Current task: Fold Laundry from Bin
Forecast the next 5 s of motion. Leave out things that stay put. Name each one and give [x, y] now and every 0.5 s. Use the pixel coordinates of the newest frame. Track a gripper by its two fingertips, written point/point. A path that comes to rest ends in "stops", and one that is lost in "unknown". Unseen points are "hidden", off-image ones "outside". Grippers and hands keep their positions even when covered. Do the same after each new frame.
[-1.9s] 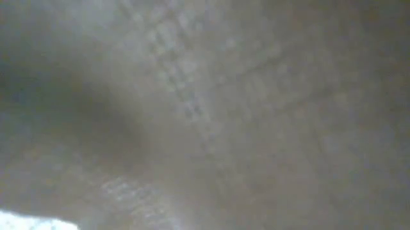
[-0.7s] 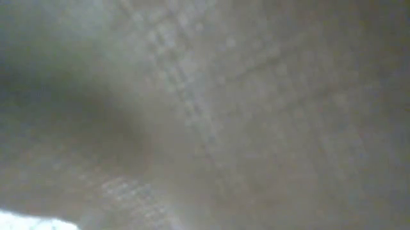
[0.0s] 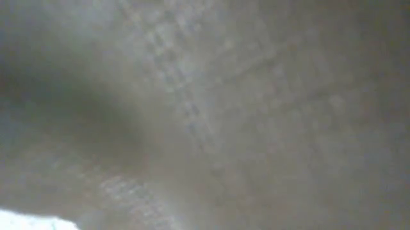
robot's left gripper: [153, 113]/[153, 113] [166, 107]/[166, 107] [178, 110]/[178, 110] [187, 120]/[187, 120] [188, 131]/[193, 129] [185, 112]/[198, 105] [180, 81]/[188, 66] [222, 60]/[230, 37] [275, 29]/[289, 2] [276, 48]/[292, 22] [277, 48]/[292, 23]
robot's right gripper: [113, 111]/[113, 112] [158, 98]/[158, 98] [182, 110]/[183, 110] [208, 125]/[209, 125] [206, 142]/[211, 144] [218, 114]/[227, 120] [281, 74]/[285, 85] [358, 63]/[358, 74] outside outside outside

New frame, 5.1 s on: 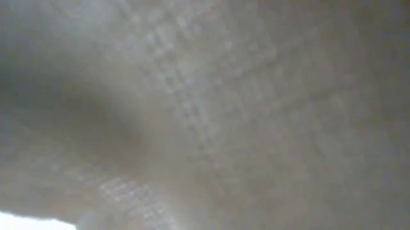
robot's left gripper: [277, 48]/[292, 21] [276, 50]/[291, 25] [278, 44]/[293, 19] [315, 27]/outside [302, 39]/[321, 5] [285, 33]/[299, 5] [288, 65]/[303, 42] [296, 62]/[312, 35] [305, 33]/outside [247, 31]/outside outside
robot's right gripper: outside outside outside/[395, 80] outside outside outside outside outside outside outside outside

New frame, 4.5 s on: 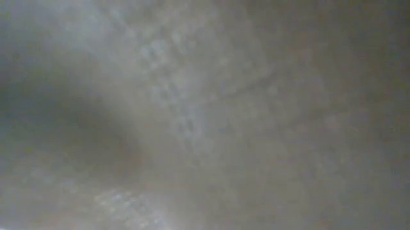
robot's left gripper: [247, 31]/outside outside [275, 15]/outside [269, 22]/outside [242, 51]/[240, 32] [230, 72]/[228, 56] [182, 77]/[178, 59] [194, 64]/[192, 44] [279, 101]/[292, 87] [307, 114]/[323, 101] [303, 122]/[318, 111]
robot's right gripper: outside outside [406, 85]/[398, 99] [327, 111]/[339, 113] [316, 137]/[330, 138] [317, 144]/[332, 146] [317, 150]/[330, 152] [305, 145]/[306, 145] [284, 129]/[285, 129] [275, 119]/[275, 119] [271, 111]/[271, 111]

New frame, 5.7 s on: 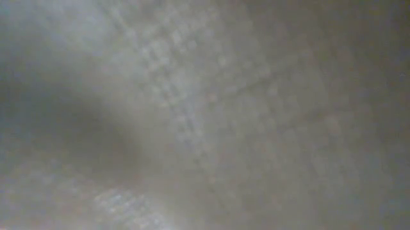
robot's left gripper: [303, 123]/[318, 112] [304, 120]/[310, 115] [300, 111]/[300, 111] [263, 112]/[263, 112] [254, 121]/[254, 121] [227, 141]/[227, 141] [221, 146]/[226, 145] [228, 91]/[233, 87] [163, 69]/[160, 57] [178, 103]/[185, 96] [157, 118]/[164, 112]
robot's right gripper: [266, 104]/[266, 104] [263, 100]/[263, 100] [263, 100]/[263, 100] [262, 99]/[262, 99] [254, 111]/[254, 111] [240, 128]/[241, 128] [230, 128]/[239, 136] [252, 86]/[266, 98] [298, 52]/[299, 78] [266, 93]/[281, 108] [251, 128]/[268, 139]

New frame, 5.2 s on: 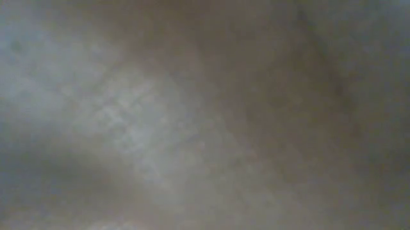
white cloth garment: [205, 115] [205, 115] [205, 115] [205, 115] [205, 115] [205, 115] [141, 172] [180, 172] [195, 171] [195, 171] [195, 174]
robot's left gripper: [156, 125]/[164, 118] [170, 139]/[180, 132] [170, 144]/[181, 138] [162, 145]/[172, 141] [175, 148]/[184, 142] [180, 138]/[180, 138] [182, 100]/[182, 100] [183, 91]/[183, 91] [185, 85]/[185, 85] [182, 89]/[182, 89] [162, 127]/[162, 127]
robot's right gripper: [250, 131]/[268, 142] [257, 131]/[275, 141] [255, 140]/[274, 149] [254, 139]/[268, 147] [249, 133]/[261, 142] [255, 137]/[255, 137] [246, 105]/[246, 105] [244, 94]/[244, 94] [240, 89]/[240, 89] [251, 87]/[251, 87] [268, 135]/[268, 135]

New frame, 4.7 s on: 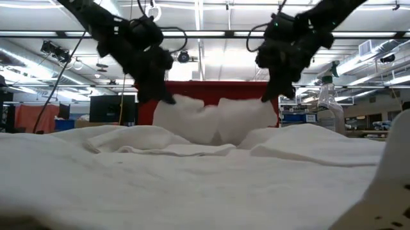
robot's left gripper: [174, 105]/[174, 105] [157, 133]/[157, 133] [158, 129]/[159, 123] [165, 108]/[165, 98] [157, 94]/[153, 82] [161, 118]/[166, 111] [166, 113]/[172, 105] [168, 111]/[173, 103] [170, 109]/[175, 101] [170, 108]/[175, 100] [173, 97]/[178, 88]
robot's right gripper: [263, 102]/[263, 102] [274, 142]/[274, 142] [291, 129]/[292, 136] [263, 98]/[267, 105] [249, 103]/[253, 110] [236, 121]/[242, 125] [223, 131]/[229, 134] [223, 138]/[227, 141] [220, 127]/[220, 128] [238, 103]/[238, 103] [256, 95]/[256, 95]

